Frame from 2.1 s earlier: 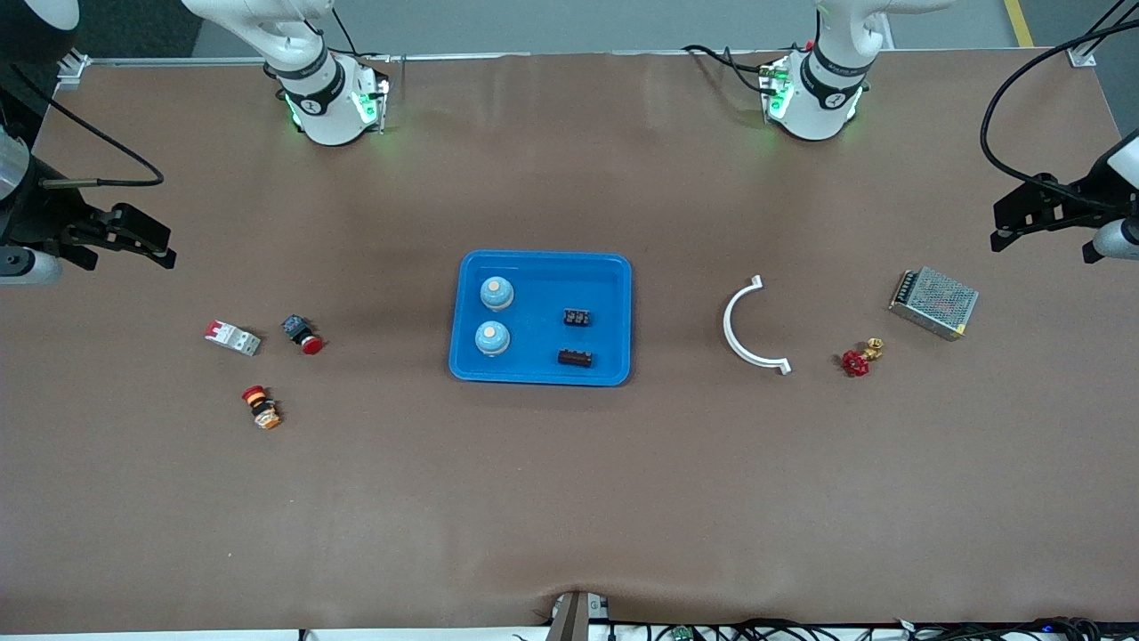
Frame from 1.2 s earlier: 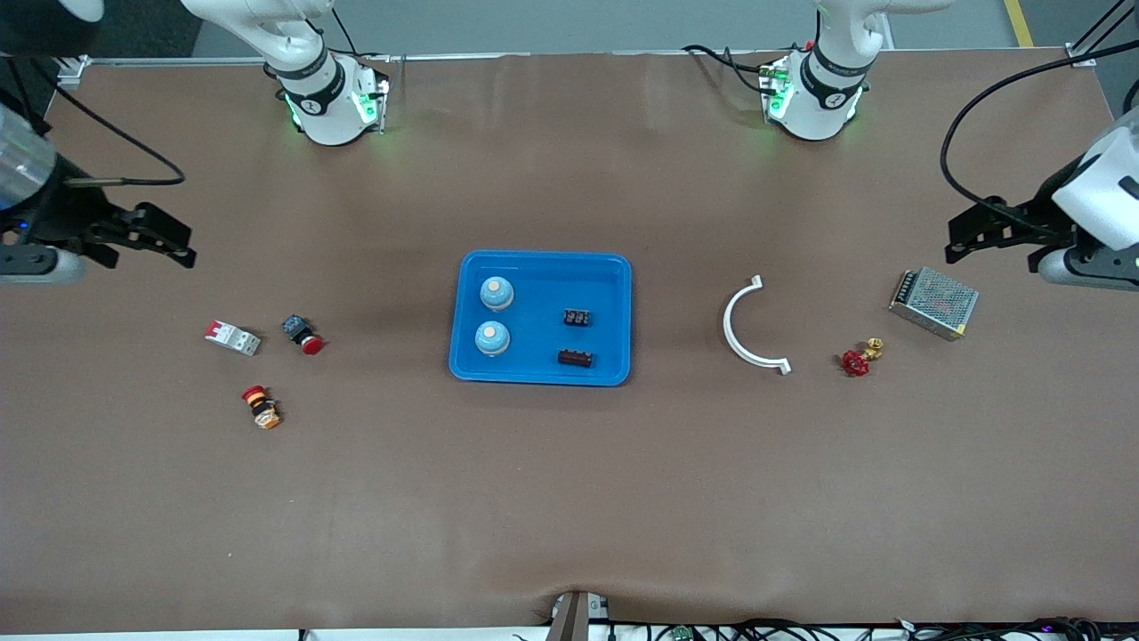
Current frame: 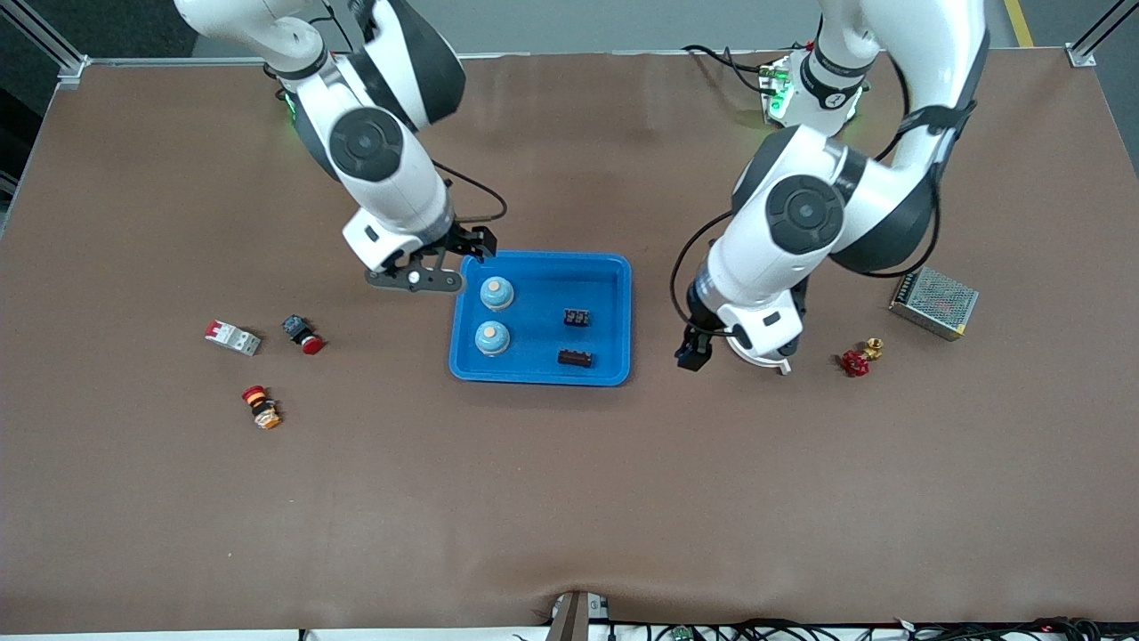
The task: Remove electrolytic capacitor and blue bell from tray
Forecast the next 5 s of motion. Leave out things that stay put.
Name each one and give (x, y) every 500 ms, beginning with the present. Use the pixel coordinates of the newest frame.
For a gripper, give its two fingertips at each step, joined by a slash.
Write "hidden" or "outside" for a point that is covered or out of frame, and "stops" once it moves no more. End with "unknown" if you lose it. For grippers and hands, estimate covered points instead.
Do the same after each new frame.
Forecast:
robot's left gripper: (681, 356)/(692, 302) (613, 356)/(616, 305) (588, 361)/(588, 313) (580, 371)/(582, 325) (577, 376)/(580, 332) (573, 375)/(579, 332) (572, 375)/(578, 332) (566, 369)/(573, 329) (569, 368)/(575, 331) (572, 360)/(574, 345) (578, 329)/(585, 314)
robot's right gripper: (424, 253)/(480, 256) (456, 275)/(507, 277) (470, 282)/(518, 282) (474, 286)/(521, 282) (471, 288)/(517, 283) (472, 289)/(517, 283) (474, 293)/(517, 287) (475, 294)/(519, 288) (479, 294)/(519, 288) (485, 294)/(515, 290) (454, 272)/(489, 266)

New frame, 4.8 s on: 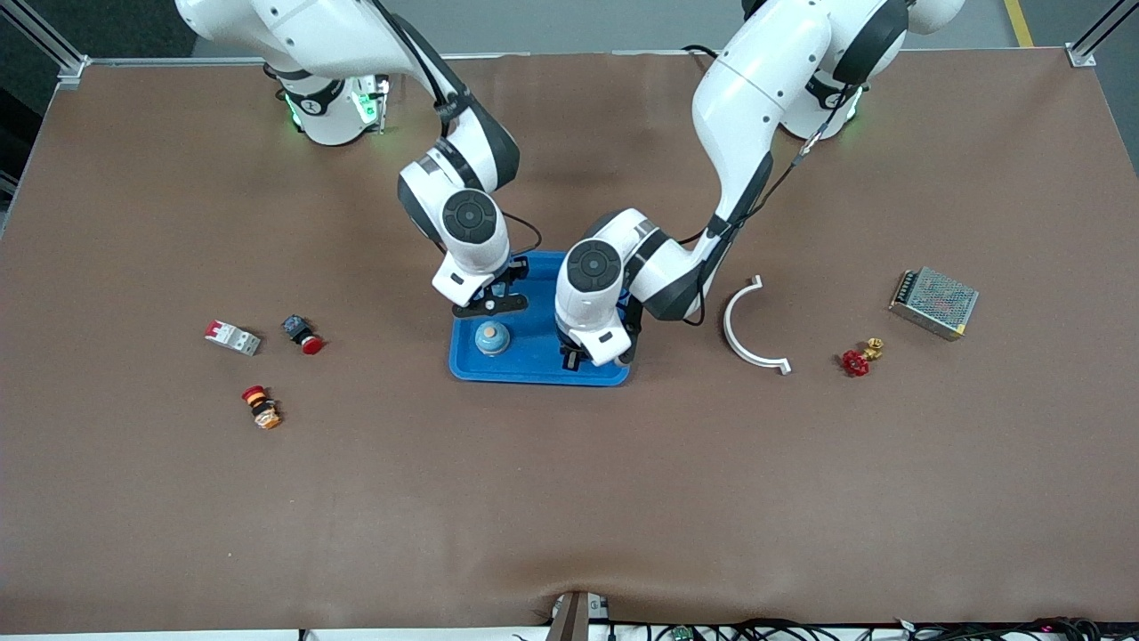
blue bell: hidden (379, 289) (232, 321) (194, 319) (219, 304) (228, 294) (240, 288) (249, 287) stops
dark cylindrical capacitor: (575, 354) hidden hidden (657, 304) (667, 332) (673, 354) (676, 366) stops
robot's left gripper: (573, 356)/(576, 341) (604, 295)/(618, 284) (636, 295)/(652, 288) (670, 310)/(684, 303) (673, 341)/(686, 332) (678, 369)/(686, 356) (672, 372)/(676, 358) (671, 379)/(681, 349) (643, 370)/(652, 325) (604, 345)/(607, 302) (583, 332)/(586, 289)
robot's right gripper: (477, 285)/(508, 281) (367, 284)/(404, 271) (215, 326)/(248, 302) (169, 328)/(198, 302) (206, 311)/(231, 287) (214, 300)/(237, 276) (231, 295)/(254, 273) (238, 294)/(261, 272) (244, 294)/(267, 273) (229, 296)/(262, 267) (191, 277)/(227, 247)

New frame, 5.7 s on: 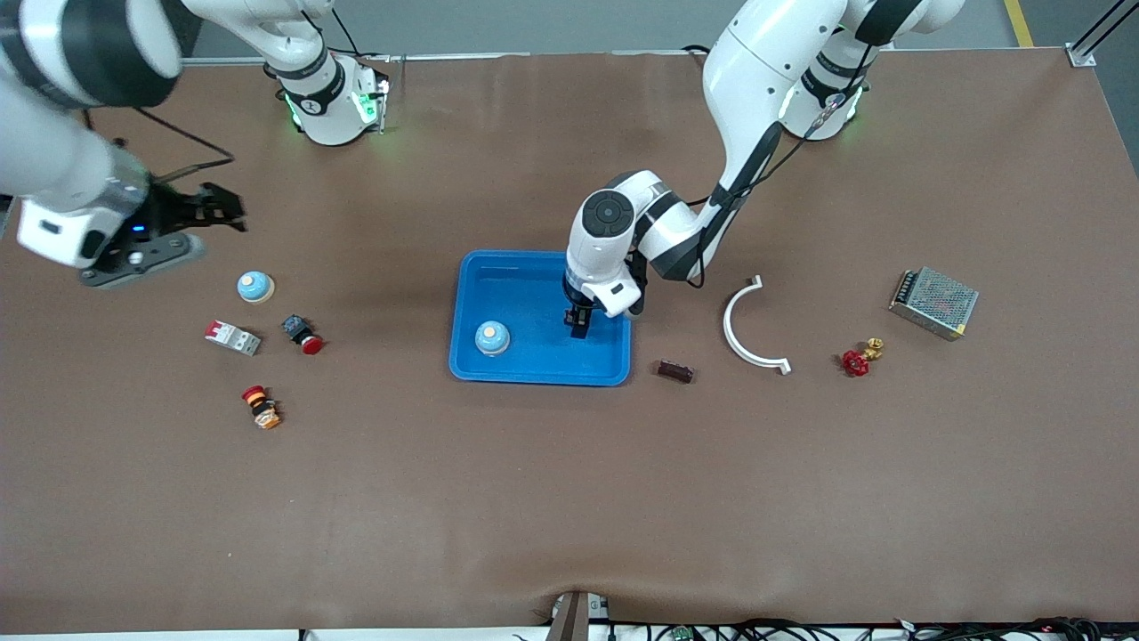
small black capacitor: (577, 317) (592, 321) (608, 324) (663, 323) (738, 323) (774, 323) (786, 321) stops
robot's left gripper: (577, 331)/(581, 292) (581, 326)/(584, 311) (599, 336)/(602, 321) (665, 331)/(668, 315) (749, 335)/(753, 319) (783, 336)/(787, 321) (796, 333)/(799, 318) (794, 329)/(797, 314) stops
robot's right gripper: (181, 249)/(240, 227) (327, 270)/(386, 262) (406, 310)/(459, 309) (444, 327)/(493, 328) (463, 334)/(510, 334) (470, 334)/(516, 333) (463, 339)/(509, 338) (465, 340)/(510, 338) (469, 340)/(514, 339) stops

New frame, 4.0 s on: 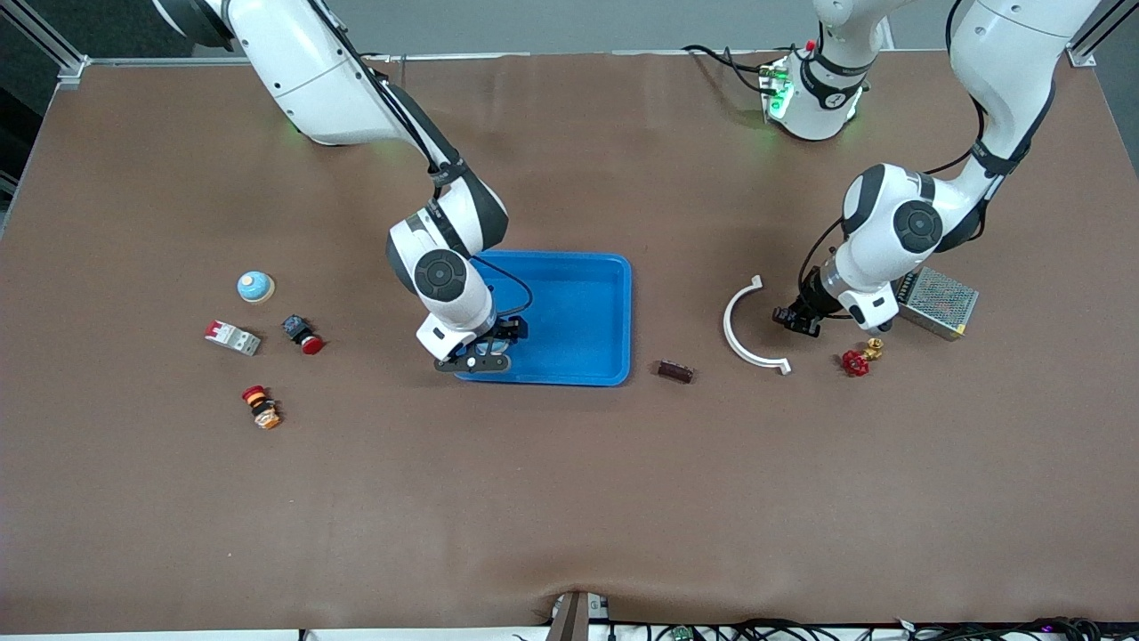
blue bell: (491, 338) (491, 338) (491, 338) hidden (217, 349) (186, 397) (182, 414) (186, 418) (195, 414) (204, 410) (210, 408)
robot's left gripper: (791, 327)/(794, 313) (789, 328)/(791, 313) (789, 333)/(793, 309) (795, 340)/(802, 301) (832, 358)/(841, 314) (875, 391)/(889, 344) (910, 415)/(935, 368) (937, 411)/(981, 378) (971, 321)/(1038, 311) (971, 258)/(1047, 256) (958, 247)/(1037, 249)
robot's right gripper: (469, 340)/(514, 339) (477, 342)/(509, 341) (475, 333)/(507, 332) (383, 301)/(424, 293) (207, 354)/(245, 332) (170, 413)/(201, 384) (162, 436)/(187, 404) (174, 436)/(193, 403) (191, 426)/(207, 394) (199, 422)/(214, 391) (200, 424)/(216, 392)

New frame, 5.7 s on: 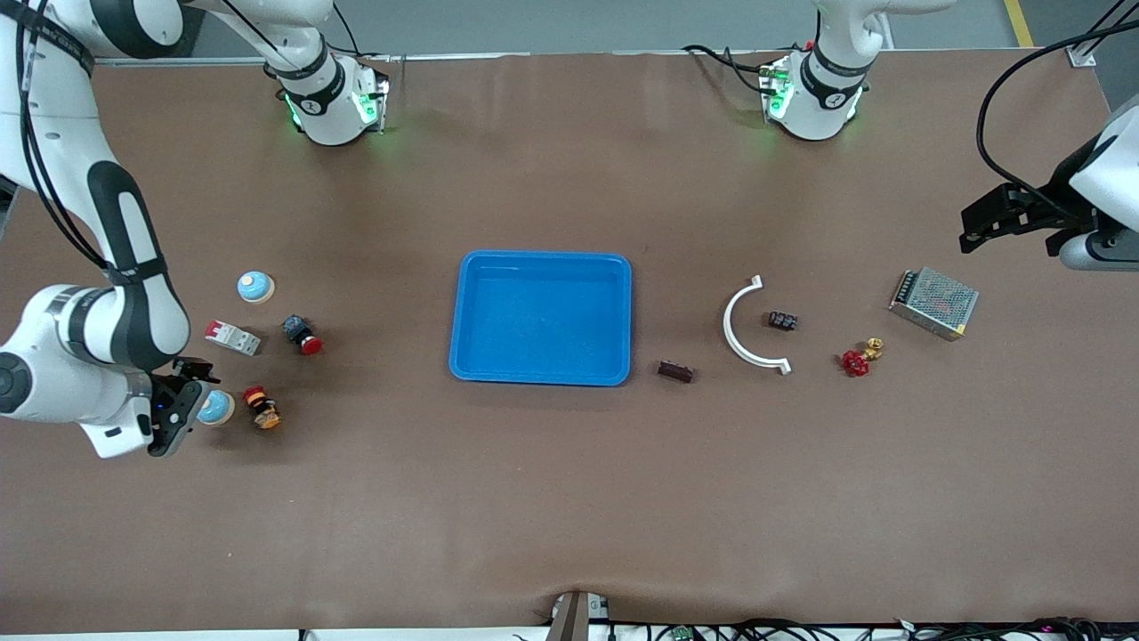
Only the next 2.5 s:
robot's right gripper: (188, 426)/(214, 382) (167, 389)/(206, 346) (144, 347)/(209, 324) (66, 274)/(147, 270) (22, 273)/(97, 279) (48, 277)/(121, 281)

